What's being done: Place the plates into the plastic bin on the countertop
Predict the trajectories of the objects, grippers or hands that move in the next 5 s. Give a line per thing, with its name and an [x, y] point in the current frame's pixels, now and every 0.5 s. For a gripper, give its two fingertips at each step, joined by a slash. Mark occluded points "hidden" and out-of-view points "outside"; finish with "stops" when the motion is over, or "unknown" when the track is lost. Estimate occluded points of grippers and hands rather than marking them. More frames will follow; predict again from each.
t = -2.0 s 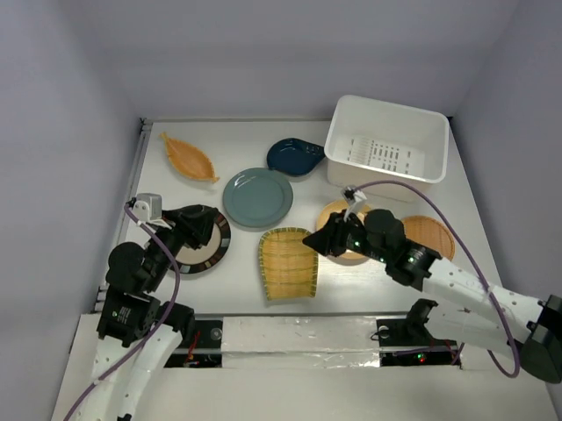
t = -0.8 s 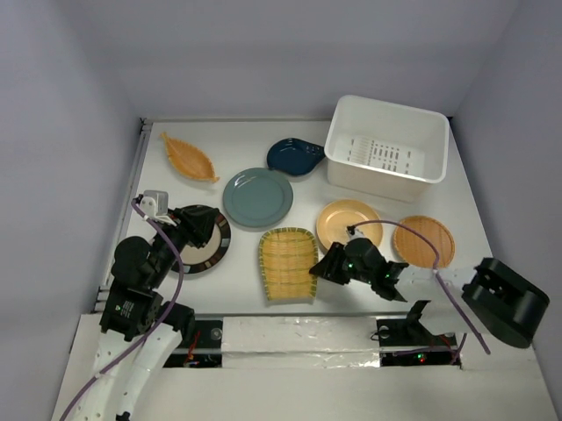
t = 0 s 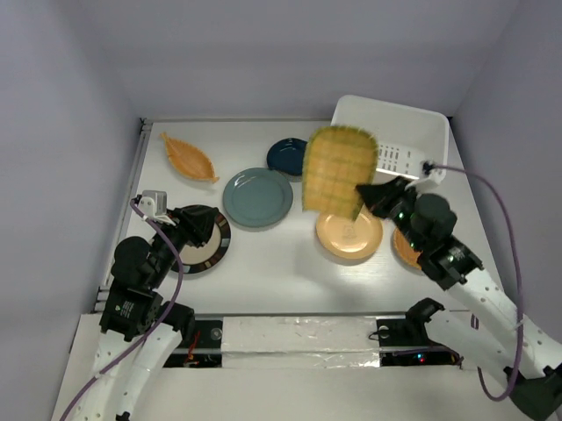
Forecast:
yellow woven bamboo tray: [339, 171] [389, 113] [379, 153] [386, 157] stops
teal round plate: [257, 197] [257, 197] [257, 197] [257, 197] [257, 197] [256, 196] [267, 207] [328, 144] [381, 143] [371, 150] [366, 152]
left gripper: [219, 209]/[217, 213] [216, 209]/[214, 213] [216, 209]/[214, 213] [214, 209]/[213, 213] [207, 208]/[206, 212] stops
right gripper: [356, 186]/[357, 189] [396, 129]/[395, 136] [391, 143]/[391, 148] [380, 153]/[379, 165] [292, 203]/[295, 208] [283, 204]/[284, 208] [289, 211]/[290, 215] [354, 154]/[355, 158] [399, 149]/[399, 156] [396, 146]/[395, 154] [347, 154]/[349, 161]

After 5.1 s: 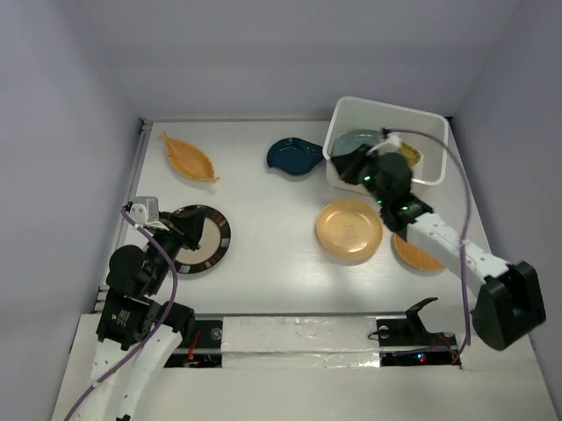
cream plate with dark striped rim: [197, 239] [197, 239] [205, 231] [249, 187] [362, 140] [386, 150] [383, 153] stops
left gripper: [205, 209]/[205, 212] [205, 209]/[205, 212] [205, 209]/[205, 212] [205, 209]/[205, 212] [201, 206]/[201, 209] [205, 201]/[206, 205] [214, 193]/[216, 201] [216, 186]/[219, 197] [201, 180]/[204, 185] [194, 167]/[198, 171] [197, 177]/[201, 181]
right gripper: [330, 157]/[334, 164] [245, 229]/[246, 235] [230, 231]/[231, 235] [280, 189]/[282, 194] [381, 154]/[382, 160] [401, 155]/[402, 161] [403, 144]/[404, 154] [401, 138]/[402, 150] [366, 167]/[367, 170] [351, 174]/[352, 178] [334, 180]/[336, 184]

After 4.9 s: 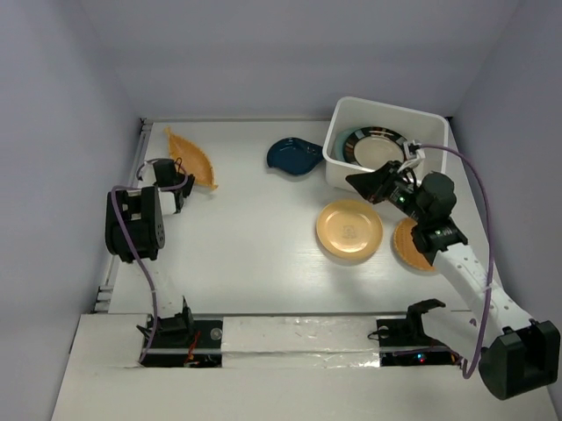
orange boat-shaped wicker dish: [191, 160] [223, 171] [245, 190] [278, 193] [345, 153] [383, 135] [379, 150] [384, 149] stops
yellow round plate: [350, 229] [350, 229] [350, 229] [350, 229] [350, 229] [350, 229] [350, 229] [349, 229] [338, 237] [346, 188] [401, 121]
left gripper: [191, 174]/[195, 178] [221, 188]/[224, 190] [239, 206]/[241, 209] [256, 221]/[258, 225] [272, 237]/[275, 241] [296, 245]/[299, 250] [313, 236]/[317, 244] [324, 228]/[327, 234] [308, 230]/[311, 237] [310, 184]/[311, 188] [366, 121]/[367, 130]
right gripper: [345, 176]/[347, 180] [293, 195]/[295, 200] [276, 197]/[276, 202] [284, 190]/[284, 194] [351, 156]/[353, 160] [388, 138]/[390, 143] [380, 145]/[383, 154] [348, 187]/[350, 190] [358, 198]/[359, 202] [388, 189]/[387, 193] [406, 199]/[403, 203]

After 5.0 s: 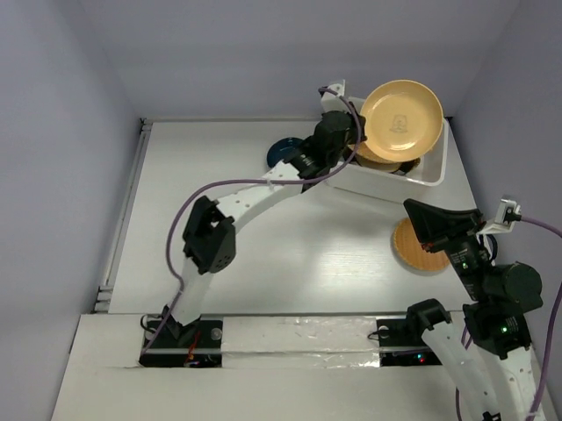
yellow round plate: [401, 121] [405, 146] stops
orange round wicker plate: [423, 243] [423, 243] [423, 243] [424, 243] [425, 245] [418, 243] [385, 228] [390, 178] [395, 145] [403, 150] [403, 150]
left gripper: [366, 121]/[367, 130] [371, 142]/[371, 153] [389, 215]/[393, 224] [391, 236]/[396, 244] [402, 238]/[405, 243] [394, 235]/[397, 239] [359, 223]/[361, 226] [371, 168]/[373, 172] [376, 127]/[379, 132] [330, 135]/[333, 140] [273, 150]/[275, 161]
right gripper: [406, 199]/[403, 203] [407, 206]/[404, 210] [408, 208]/[404, 211] [400, 207]/[397, 210] [394, 205]/[391, 208] [393, 202]/[391, 206] [403, 202]/[400, 205] [414, 206]/[410, 209] [423, 209]/[418, 212] [417, 208]/[413, 211] [402, 205]/[399, 209]

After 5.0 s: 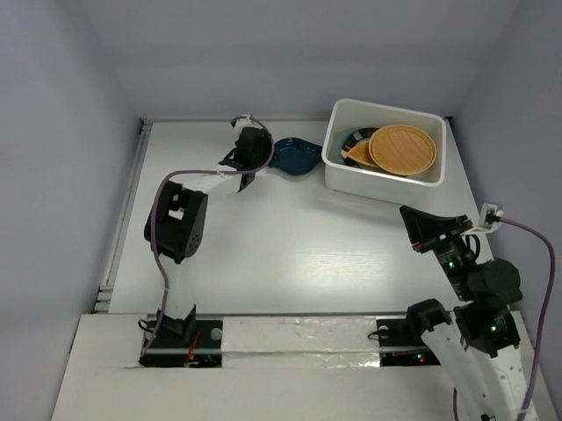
dark blue leaf-shaped dish: [295, 156] [295, 156] [292, 157] [287, 158] [285, 159] [281, 167] [274, 171] [279, 182] [292, 193] [342, 163] [383, 142]
left gripper: [273, 151]/[275, 161] [272, 143]/[271, 155] [268, 150]/[268, 158] [264, 158]/[265, 164] [261, 161]/[263, 165] [257, 171]/[259, 176] [249, 177]/[250, 181] [252, 184]/[253, 188] [260, 187]/[261, 192] [253, 186]/[255, 189] [250, 190]/[252, 193]
right gripper: [402, 205]/[400, 209] [395, 204]/[392, 208] [391, 203]/[389, 207] [389, 202]/[386, 206] [386, 204]/[383, 208] [364, 208]/[362, 213] [326, 207]/[326, 211] [306, 200]/[307, 204] [307, 189]/[308, 194] [354, 163]/[355, 168] [393, 140]/[395, 147]

